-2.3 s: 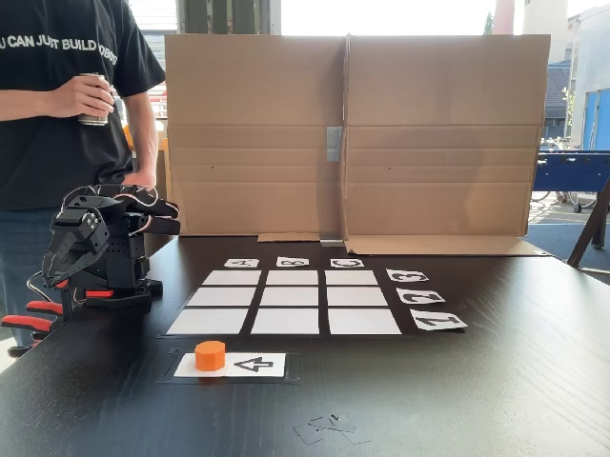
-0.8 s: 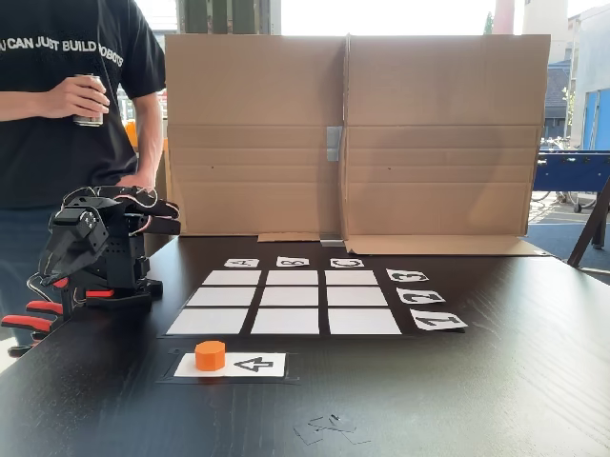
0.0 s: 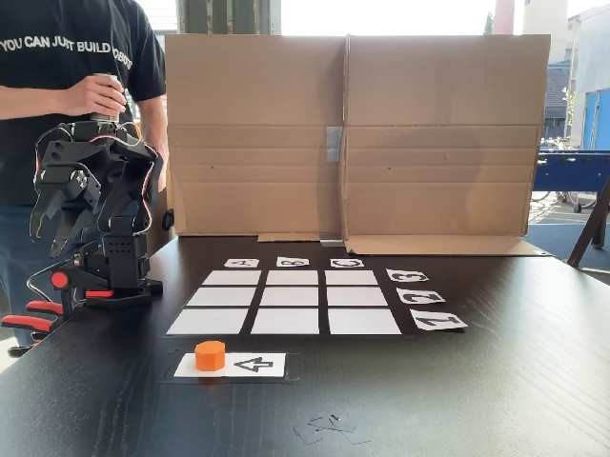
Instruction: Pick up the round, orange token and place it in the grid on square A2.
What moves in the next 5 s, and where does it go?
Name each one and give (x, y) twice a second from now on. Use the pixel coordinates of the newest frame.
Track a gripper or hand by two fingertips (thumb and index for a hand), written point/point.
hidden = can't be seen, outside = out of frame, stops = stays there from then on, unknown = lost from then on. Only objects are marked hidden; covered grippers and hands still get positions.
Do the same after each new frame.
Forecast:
orange token: (210, 356) (210, 356) (210, 356) (210, 356) (210, 356) (210, 356) (210, 356) (204, 353) (187, 337) (190, 278) (214, 241)
silver drink can: (105, 99) (98, 105) (81, 92) hidden hidden hidden hidden hidden (94, 88) (97, 98) (98, 103)
hand on the left: (113, 78)/(123, 90) (107, 84)/(119, 95) (87, 70)/(96, 83) outside outside outside outside outside (99, 64)/(109, 75) (104, 76)/(113, 87) (106, 82)/(115, 93)
hand on the right: (133, 187)/(148, 203) (136, 189)/(151, 205) (127, 189)/(138, 206) (146, 187)/(161, 203) (143, 186)/(158, 202) (141, 185)/(156, 202) (141, 184)/(156, 201) (143, 183)/(158, 200) (139, 186)/(153, 203) stops
gripper: (52, 260)/(39, 249) (59, 246)/(33, 232) (112, 256)/(111, 248) (151, 280)/(167, 279) (175, 308)/(202, 316) (191, 329)/(225, 341) (197, 344)/(233, 361) (197, 356)/(208, 361) (182, 352)/(192, 357) (177, 285)/(191, 284) (207, 247)/(222, 243)

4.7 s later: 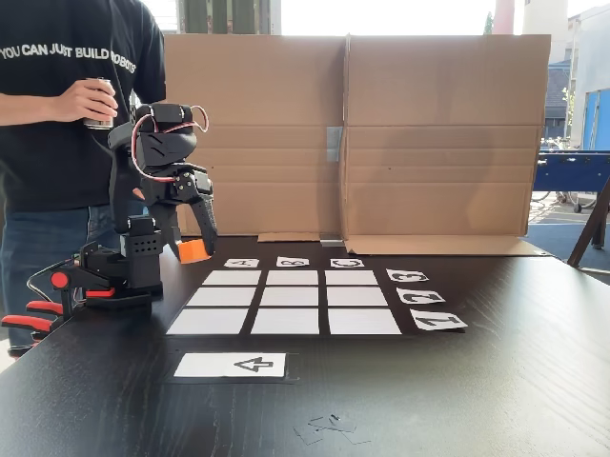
orange token: (193, 250) (227, 234) (245, 227) (235, 252) (226, 271) (220, 282) (216, 288) stops
gripper: (186, 262)/(201, 259) (218, 246)/(232, 242) (237, 238)/(247, 234) (229, 257)/(236, 253) (216, 282)/(223, 278) (210, 291)/(219, 287) (208, 294)/(222, 288) (208, 291)/(238, 280) (237, 258)/(276, 240) (225, 163)/(268, 118) (70, 104)/(71, 98)

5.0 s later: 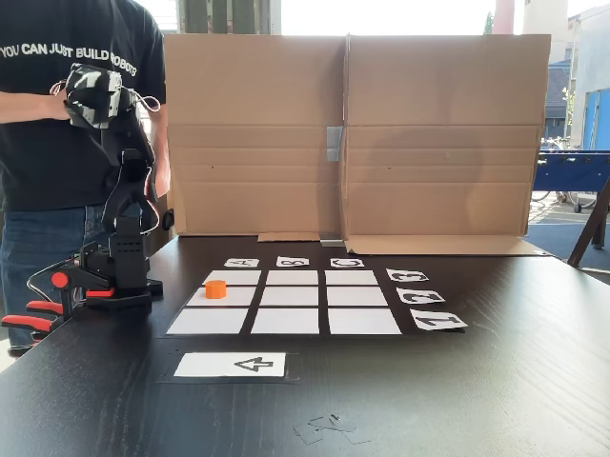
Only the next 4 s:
gripper: (70, 104)/(71, 98) (41, 233)/(41, 233) (34, 278)/(34, 277) stops

